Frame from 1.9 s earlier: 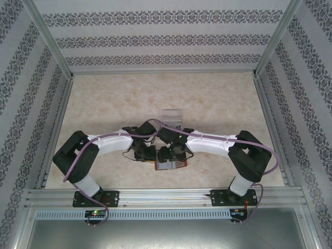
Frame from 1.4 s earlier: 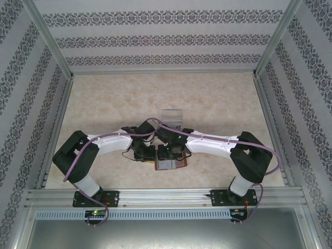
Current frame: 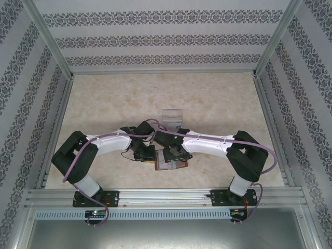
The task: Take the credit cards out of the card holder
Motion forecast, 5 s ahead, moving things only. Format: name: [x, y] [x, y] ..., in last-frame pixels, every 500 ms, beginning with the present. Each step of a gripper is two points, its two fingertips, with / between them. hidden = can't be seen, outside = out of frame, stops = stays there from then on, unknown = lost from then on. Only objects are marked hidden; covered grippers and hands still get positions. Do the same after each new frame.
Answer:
robot's left gripper: [152, 161]/[154, 161] [153, 158]/[155, 158] [159, 158]/[161, 158] stops
robot's right gripper: [170, 158]/[182, 155] [177, 161]/[189, 159] [175, 157]/[184, 155] [168, 158]/[173, 158] [167, 159]/[171, 159] [169, 158]/[174, 158] [167, 158]/[170, 158] [168, 158]/[173, 158] [169, 156]/[174, 156] [170, 158]/[174, 159] [169, 159]/[171, 159]

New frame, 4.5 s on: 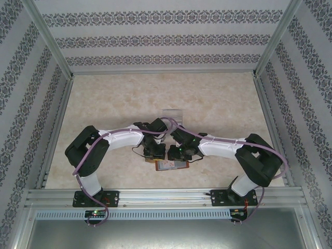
pale pink credit card: [168, 159] [166, 159] [166, 159] [173, 159] [176, 159] [174, 159] [173, 159] [174, 159] [176, 158] [177, 157] hidden
robot's left gripper: [161, 160]/[163, 160] [159, 160]/[161, 160] [158, 159]/[160, 159] [158, 159]/[160, 160] [158, 159]/[160, 159] [157, 159]/[159, 159] [157, 159]/[159, 159] [156, 158]/[158, 159] [155, 156]/[158, 156] [147, 155]/[150, 155] [144, 156]/[147, 156]
robot's right gripper: [170, 158]/[174, 159] [169, 159]/[171, 159] [169, 158]/[169, 158] [177, 157]/[178, 157] [180, 155]/[180, 155] [175, 157]/[176, 157] [174, 157]/[176, 157] [174, 157]/[176, 157] [174, 156]/[174, 156] [176, 151]/[176, 151] [177, 141]/[177, 140]

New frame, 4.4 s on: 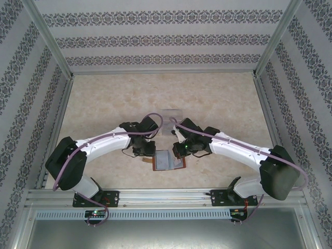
pale pink credit card: [177, 157] hidden hidden hidden [173, 117] [173, 118] [173, 119] [173, 121] stops
robot's left gripper: [149, 154]/[152, 155] [145, 156]/[148, 156] [141, 153]/[145, 153] [139, 152]/[143, 152] [137, 151]/[141, 151] [137, 151]/[140, 151] [140, 148]/[143, 148] stops
robot's right gripper: [175, 153]/[176, 153] [177, 144]/[177, 144] [175, 125]/[175, 124] [175, 115]/[175, 115] [172, 117]/[172, 117] [172, 122]/[173, 120] [174, 114]/[174, 110] [174, 122]/[175, 117] [172, 124]/[173, 120] [173, 125]/[173, 124] [171, 124]/[172, 123]

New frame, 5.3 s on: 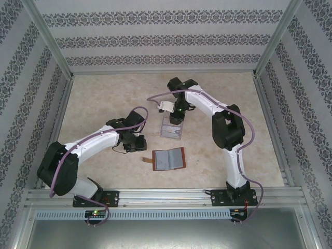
robot's left gripper: [141, 149]/[144, 149] [141, 149]/[144, 149] [146, 146]/[150, 146] [150, 151]/[153, 151] [145, 160]/[147, 160] [145, 161]/[148, 161] stops
robot's right gripper: [174, 123]/[175, 120] [176, 121]/[177, 117] [173, 119]/[176, 115] [171, 131]/[175, 130] [164, 149]/[169, 149] [161, 158]/[166, 158] [156, 162]/[162, 162] [161, 160]/[169, 160] [169, 158]/[179, 156] [171, 158]/[183, 156] [175, 160]/[186, 157]

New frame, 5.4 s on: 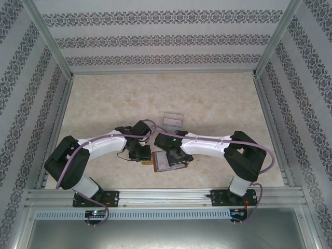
robot's left gripper: [147, 160]/[149, 160] [154, 157]/[157, 157] [157, 163]/[159, 163] [156, 163]/[158, 163] stops
robot's right gripper: [174, 161]/[186, 158] [173, 162]/[183, 160] [175, 160]/[183, 159] [167, 159]/[172, 159] stops

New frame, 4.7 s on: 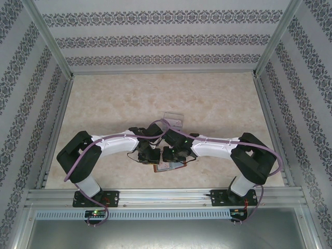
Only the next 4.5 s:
pale pink credit card: [163, 160] [167, 160] [167, 160] [167, 160] [166, 161] [165, 161] [167, 160] [170, 160] [174, 159] [175, 159]
robot's right gripper: [165, 159]/[168, 159] [167, 159]/[172, 159] [167, 156]/[172, 156] [168, 157]/[172, 157] [169, 157]/[173, 157] [167, 158]/[170, 158] [169, 156]/[170, 156] [178, 154]/[179, 154] [175, 153]/[176, 153] [173, 155]/[174, 155]

